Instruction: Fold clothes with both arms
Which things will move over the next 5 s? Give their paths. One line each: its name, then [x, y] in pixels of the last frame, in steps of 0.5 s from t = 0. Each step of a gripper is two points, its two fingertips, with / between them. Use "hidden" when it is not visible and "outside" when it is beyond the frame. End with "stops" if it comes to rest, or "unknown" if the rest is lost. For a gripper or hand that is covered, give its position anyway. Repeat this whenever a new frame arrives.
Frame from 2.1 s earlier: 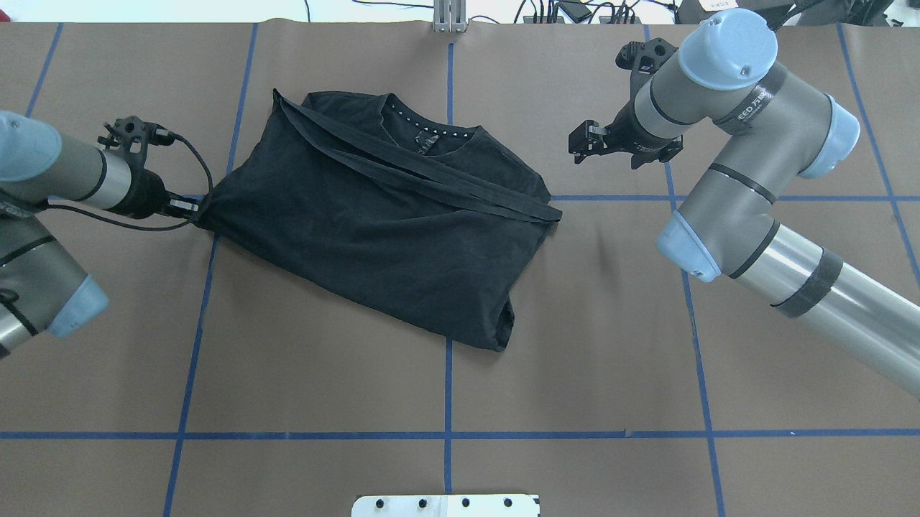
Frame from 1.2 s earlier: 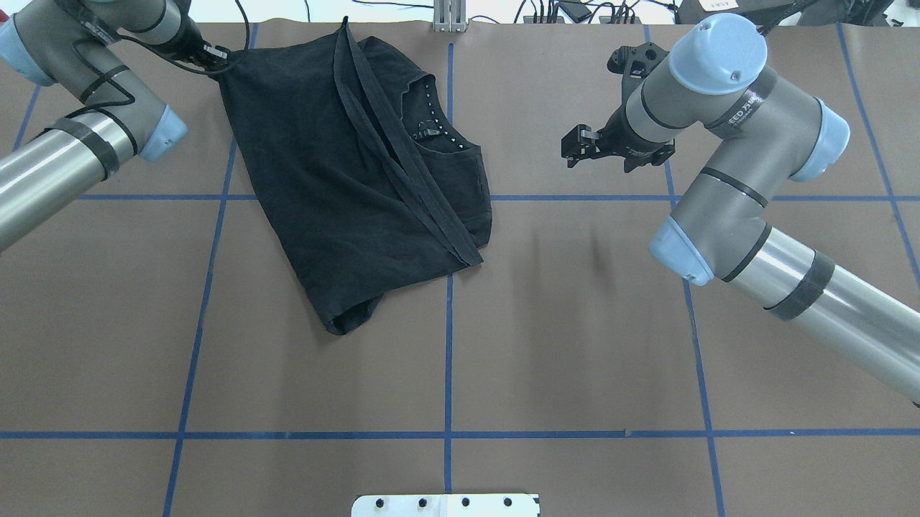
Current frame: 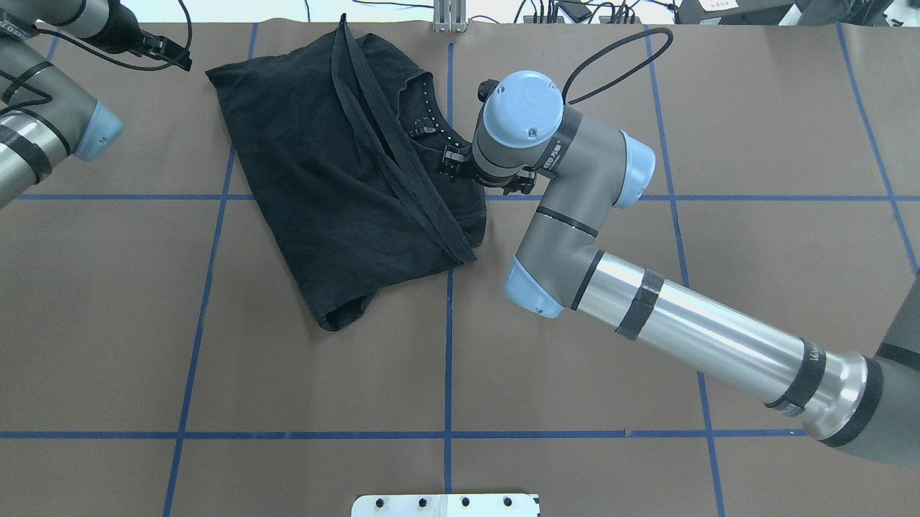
black T-shirt: [349, 168] [349, 168] [350, 169] [362, 182] [373, 195] [385, 209] [402, 232] [415, 251] stops
robot's right gripper: [452, 181]/[499, 193] [449, 200]/[488, 211] [457, 208]/[494, 218] [462, 212]/[480, 216] [473, 215]/[475, 216] [499, 277]/[501, 277] [512, 326]/[514, 326] [512, 346]/[516, 346] [492, 328]/[532, 332] [452, 309]/[508, 305] [434, 304]/[486, 290]

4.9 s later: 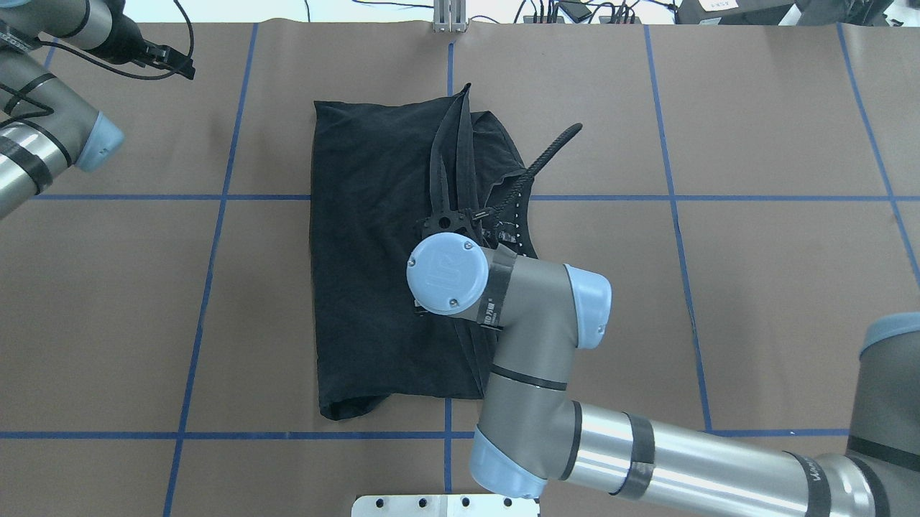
robot's right gripper: [437, 304]/[489, 291] [448, 309]/[493, 288] [452, 322]/[494, 300] [464, 318]/[504, 295] [491, 319]/[531, 295] [527, 326]/[568, 301] [542, 333]/[588, 306] [472, 294]/[522, 270] [452, 278]/[498, 257] [462, 290]/[507, 266] [465, 300]/[509, 274]

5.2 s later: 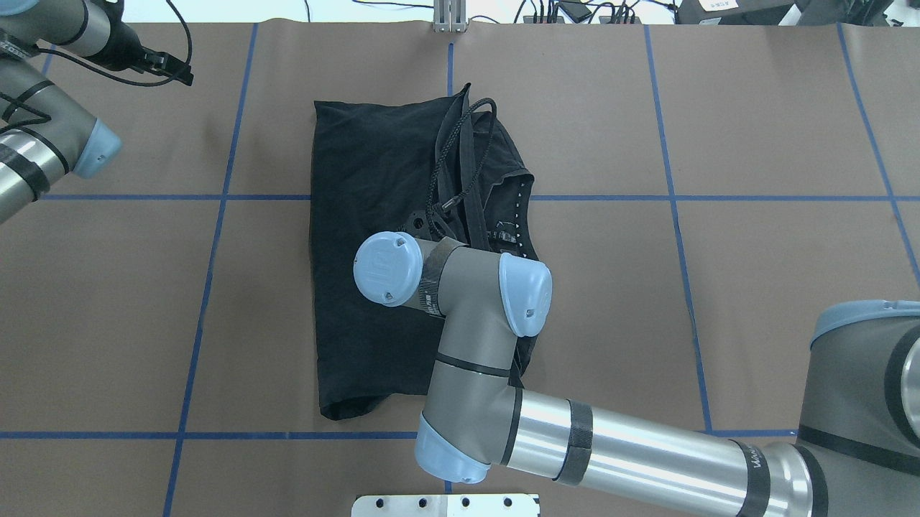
robot's left gripper: [147, 68]/[191, 81] [147, 68]/[191, 81] [148, 69]/[192, 82] [150, 71]/[194, 83] [151, 71]/[195, 84] [151, 72]/[195, 84] [153, 73]/[196, 85] [153, 73]/[197, 86] [154, 73]/[198, 85] [169, 79]/[213, 86] [219, 154]/[261, 153]
robot's right gripper: [466, 299]/[510, 273] [483, 286]/[527, 260] [539, 286]/[583, 258] [555, 292]/[602, 262] [483, 233]/[530, 207] [445, 181]/[491, 160] [439, 161]/[483, 143] [464, 154]/[507, 132] [503, 157]/[546, 132] [516, 170]/[566, 154] [542, 236]/[595, 232]

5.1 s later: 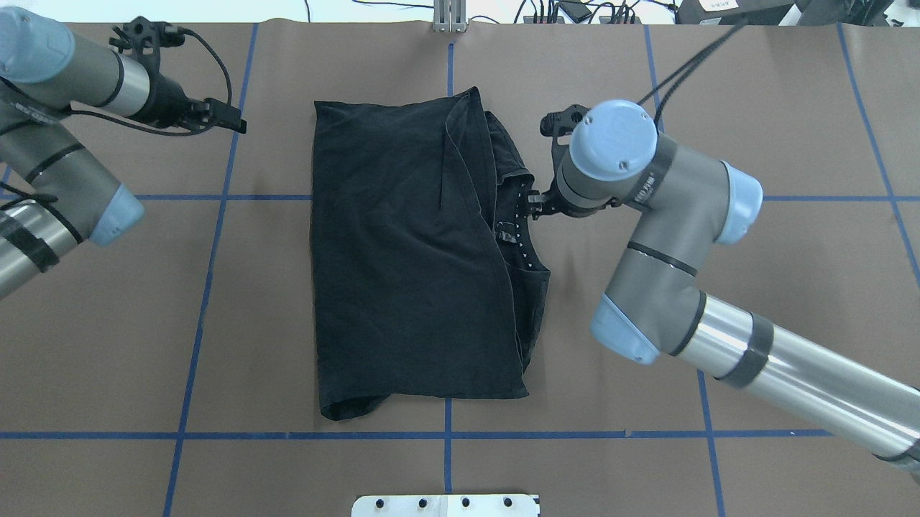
robot's left gripper: [225, 166]/[267, 165] [264, 280]/[307, 274] [301, 368]/[346, 355] [308, 389]/[352, 373] [327, 405]/[354, 394] [342, 401]/[345, 399] [334, 401]/[350, 395] [334, 398]/[348, 392] stops
robot's right gripper: [544, 245]/[597, 241] [537, 300]/[592, 299] [531, 308]/[586, 307] [530, 310]/[585, 309] [529, 311]/[585, 310] [529, 312]/[584, 311] [527, 314]/[582, 313] [525, 315]/[581, 315] [519, 324]/[575, 327] [508, 343]/[562, 351] [504, 351]/[553, 358]

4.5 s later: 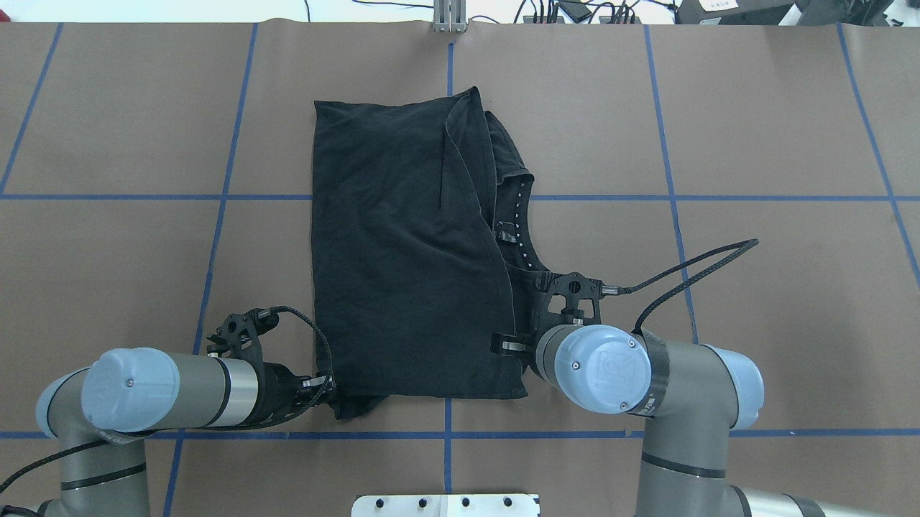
black T-shirt: [420, 253] [420, 253] [420, 253] [420, 253] [420, 253] [426, 272] [434, 294] [440, 304] [440, 258] [440, 244] [439, 232]
robot's left gripper: [339, 394]/[341, 394] [339, 394]/[341, 394] [339, 395]/[341, 394] [340, 395]/[341, 394] [340, 395]/[342, 394] [342, 402]/[343, 401] [324, 428]/[326, 428] [343, 382]/[344, 381] [348, 276]/[350, 275] [345, 211]/[347, 211] [347, 170]/[349, 170]
robot's right gripper: [508, 344]/[562, 351] [504, 351]/[553, 358] [499, 347]/[533, 351] [505, 343]/[530, 346] [515, 343]/[518, 343] [516, 353]/[519, 354] [532, 408]/[535, 408] [527, 371]/[530, 371] [504, 279]/[506, 279] [499, 212]/[501, 213] [501, 170]/[504, 171]

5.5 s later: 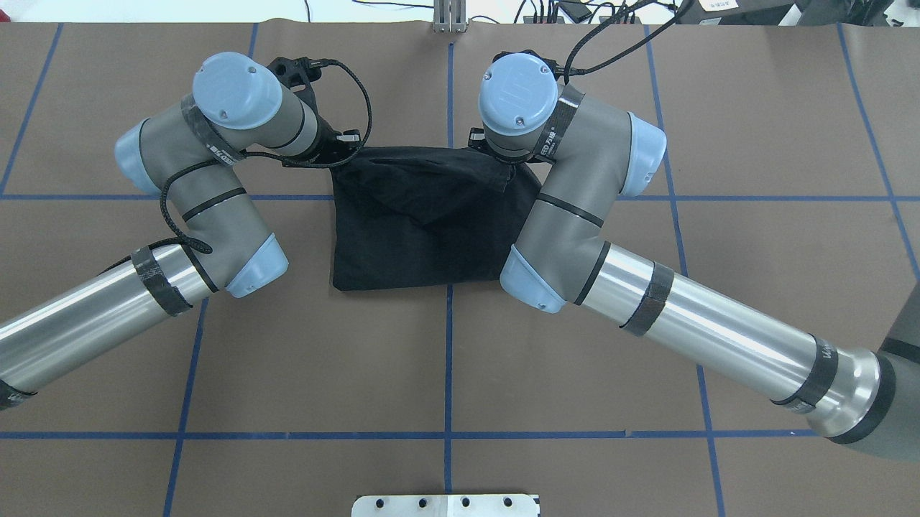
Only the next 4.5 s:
robot's left gripper: [341, 162]/[343, 162] [323, 146]/[352, 140] [284, 141]/[334, 138] [268, 146]/[318, 146] [267, 146]/[316, 146] [267, 147]/[317, 146] [267, 146]/[317, 146] [224, 148]/[275, 153] [77, 127]/[132, 148] outside
robot's right gripper: [509, 157]/[511, 157] [503, 142]/[521, 145] [467, 127]/[517, 139] [434, 180]/[486, 188] [435, 189]/[472, 193] [492, 138]/[493, 138] [516, 96]/[519, 96] [525, 79]/[568, 83] [627, 114]/[682, 106] [790, 163]/[846, 150]

